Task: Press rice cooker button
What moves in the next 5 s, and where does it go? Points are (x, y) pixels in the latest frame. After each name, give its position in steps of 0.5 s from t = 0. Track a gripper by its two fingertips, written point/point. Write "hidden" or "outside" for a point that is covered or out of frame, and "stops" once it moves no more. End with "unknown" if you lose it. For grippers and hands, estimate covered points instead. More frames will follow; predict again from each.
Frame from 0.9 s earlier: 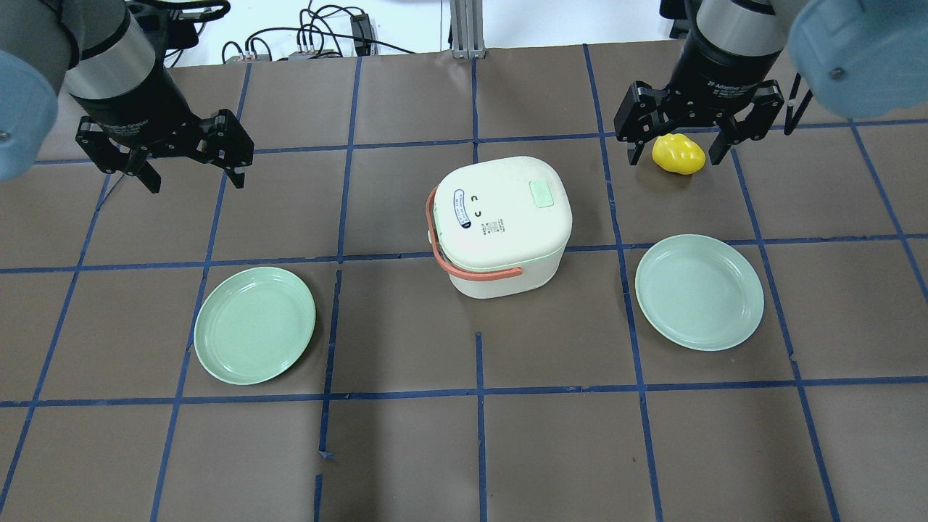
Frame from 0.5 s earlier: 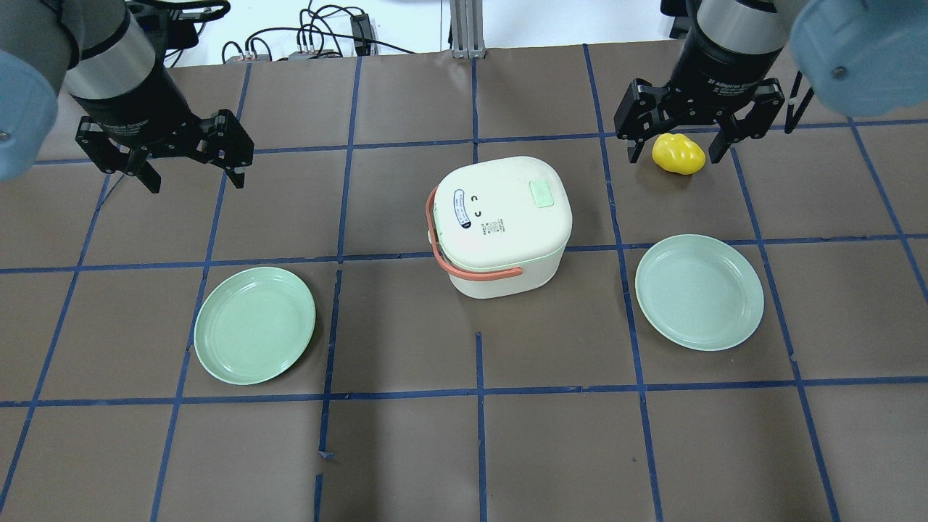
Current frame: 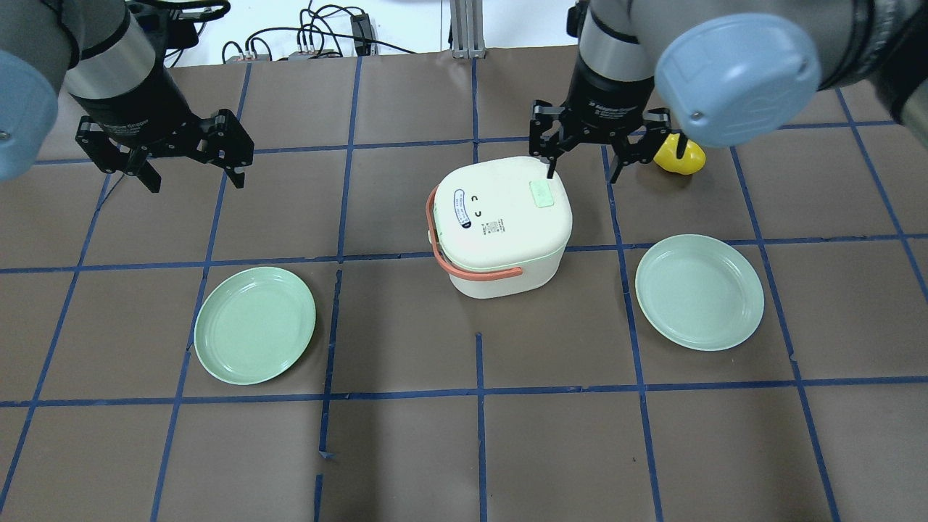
robot's right gripper: (555, 168)/(620, 173) (529, 182)/(541, 183) (539, 175)/(545, 176) (539, 183)/(544, 183) (540, 188)/(542, 188) (541, 188)/(544, 188) (531, 153)/(551, 155) (554, 101)/(630, 103) (614, 133)/(692, 131) (626, 148)/(703, 147) (646, 133)/(723, 133)

